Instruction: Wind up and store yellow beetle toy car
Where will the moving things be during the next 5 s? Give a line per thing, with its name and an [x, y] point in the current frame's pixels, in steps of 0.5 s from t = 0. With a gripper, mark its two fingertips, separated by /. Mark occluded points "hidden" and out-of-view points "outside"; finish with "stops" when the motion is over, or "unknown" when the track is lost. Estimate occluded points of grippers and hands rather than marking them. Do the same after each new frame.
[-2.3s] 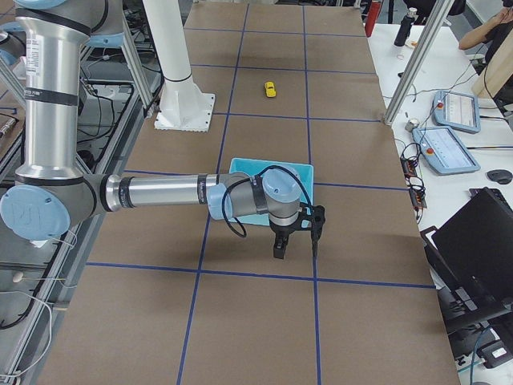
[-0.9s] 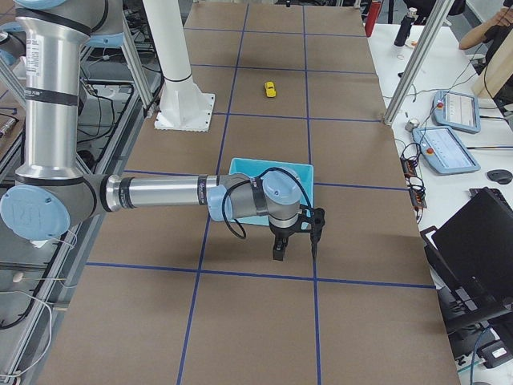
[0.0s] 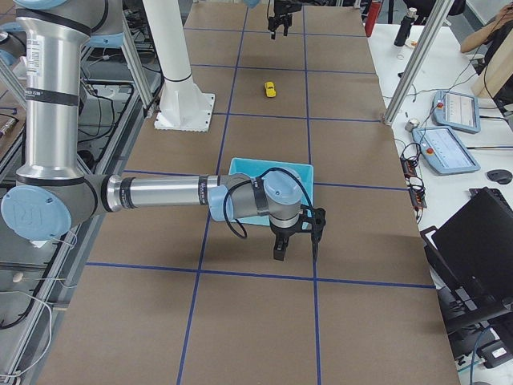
robot's left gripper: [285, 41]/[274, 44] [270, 60]/[255, 63] [272, 75]/[256, 76] [276, 81]/[260, 81] [278, 87]/[262, 87] [280, 94]/[264, 94] [279, 95]/[263, 95] [277, 95]/[262, 95] [277, 96]/[262, 96] [274, 97]/[265, 97] [274, 93]/[265, 93]

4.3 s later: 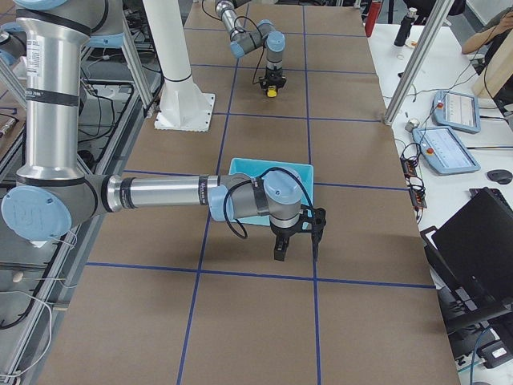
yellow beetle toy car: [272, 90] [271, 83] [270, 76] [269, 71] stops
robot's left gripper: [275, 97]/[263, 97] [274, 96]/[265, 96] [273, 87]/[264, 87] [272, 78]/[263, 77] stops

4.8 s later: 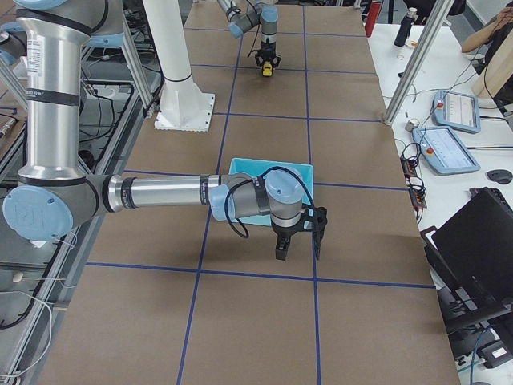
yellow beetle toy car: [267, 69] [266, 67] [266, 66] [265, 65] [265, 64] [265, 63] [265, 62] [264, 70] [263, 86] [261, 102] [259, 122]
robot's left gripper: [269, 79]/[261, 78] [269, 78]/[261, 77] [268, 76]/[260, 75] [268, 75]/[260, 74] [268, 74]/[260, 73] [268, 73]/[260, 72] [268, 72]/[260, 71] [268, 71]/[260, 70] [277, 65]/[262, 63] [282, 58]/[268, 57] [288, 47]/[274, 49]

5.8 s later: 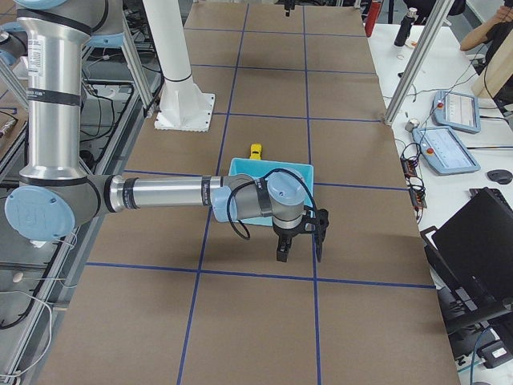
robot's left gripper: [292, 18]/[286, 24] [287, 8]/[285, 13] [284, 1]/[284, 6] outside/[283, 4] stops
robot's right gripper: [289, 230]/[284, 257] [289, 229]/[284, 256] [291, 224]/[287, 250] [305, 200]/[306, 225] [297, 151]/[306, 170] [267, 115]/[282, 128] [252, 126]/[272, 131] [248, 141]/[268, 141] [244, 142]/[263, 143] [248, 144]/[266, 146] [249, 146]/[267, 147]

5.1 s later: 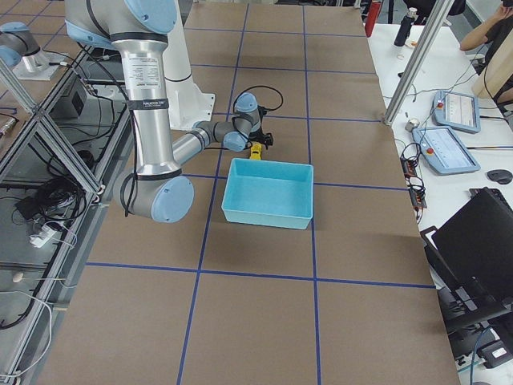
yellow beetle toy car: [256, 152] [256, 152] [256, 152] [258, 148] [262, 140] [264, 151] [264, 169] [265, 186] [267, 192] [268, 197] [268, 197]
robot's right gripper: [248, 146]/[267, 148] [248, 148]/[266, 149] [248, 149]/[264, 151] [249, 150]/[263, 151] [257, 141]/[266, 143] [265, 127]/[275, 128] [257, 149]/[268, 150] [260, 181]/[271, 182] [264, 192]/[275, 193] [262, 191]/[274, 192] [257, 180]/[279, 183]

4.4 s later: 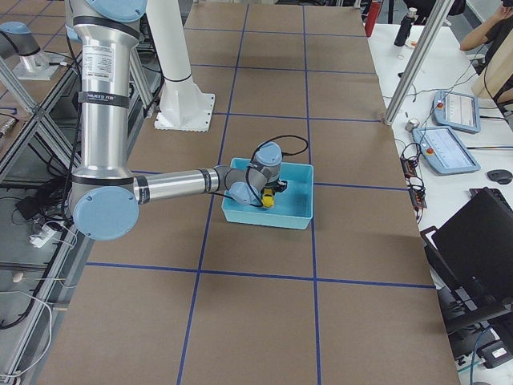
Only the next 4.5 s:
robot's right gripper: [262, 192]/[274, 193] [257, 182]/[278, 185] [267, 166]/[291, 172] [286, 162]/[306, 178] [292, 197]/[297, 223] [284, 232]/[281, 260] [277, 241]/[273, 269] stops

